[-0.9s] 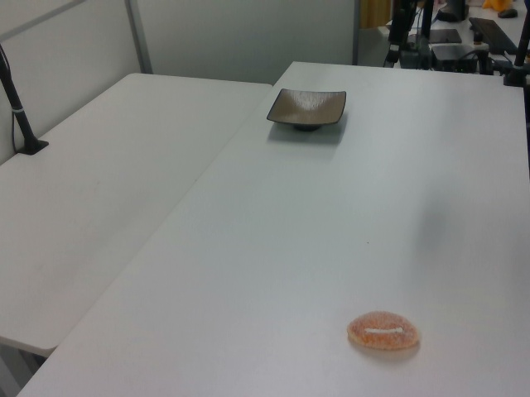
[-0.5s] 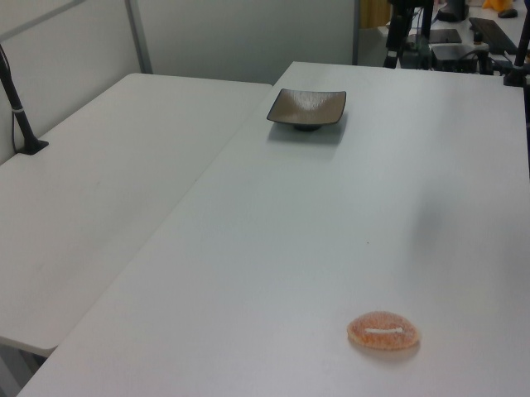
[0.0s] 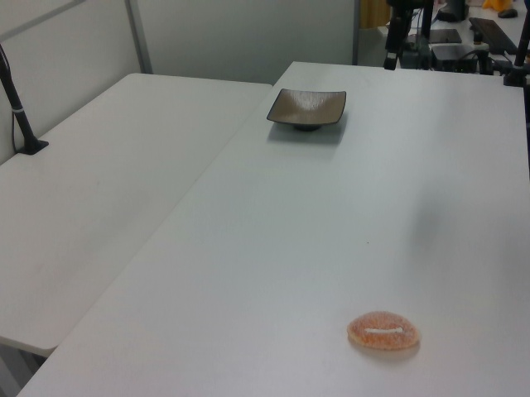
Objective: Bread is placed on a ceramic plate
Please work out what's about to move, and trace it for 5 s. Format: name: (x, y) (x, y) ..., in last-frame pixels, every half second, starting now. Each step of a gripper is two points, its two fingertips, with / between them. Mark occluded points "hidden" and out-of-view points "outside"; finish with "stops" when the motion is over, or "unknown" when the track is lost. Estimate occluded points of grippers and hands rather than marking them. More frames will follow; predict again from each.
oval bread roll: (383, 331) (383, 331) (383, 331) (383, 331) (383, 331) (383, 331) (383, 331) (383, 331) (383, 330) (382, 327) (368, 269)
gripper: (396, 57)/(389, 69) (400, 60)/(393, 73) (396, 77)/(393, 92) (388, 94)/(388, 112) (388, 151)/(393, 176) (383, 216)/(389, 247) (382, 261)/(388, 296) (382, 292)/(388, 329) (387, 312)/(393, 351) (390, 331)/(393, 348) (374, 283)/(375, 289)

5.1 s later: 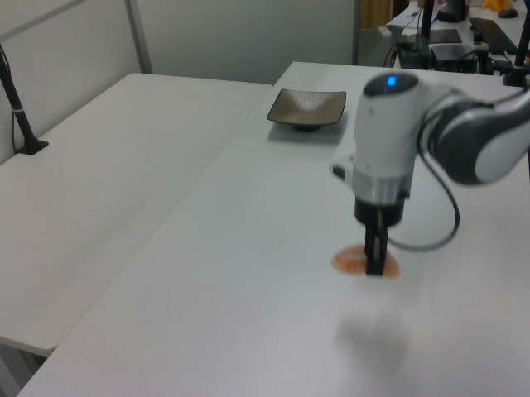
oval bread roll: (366, 261) (366, 146) (373, 93) (376, 80) (346, 72) (321, 88) (310, 98) (309, 104) (307, 111) stops
gripper: (372, 269)/(372, 276) (371, 154)/(369, 159) (381, 100)/(380, 103) (384, 88)/(384, 92) (348, 79)/(348, 82) (323, 93)/(322, 97) (310, 103)/(309, 108) (315, 102)/(310, 116) (313, 89)/(305, 108) (323, 39)/(311, 56) (394, 13)/(377, 23)

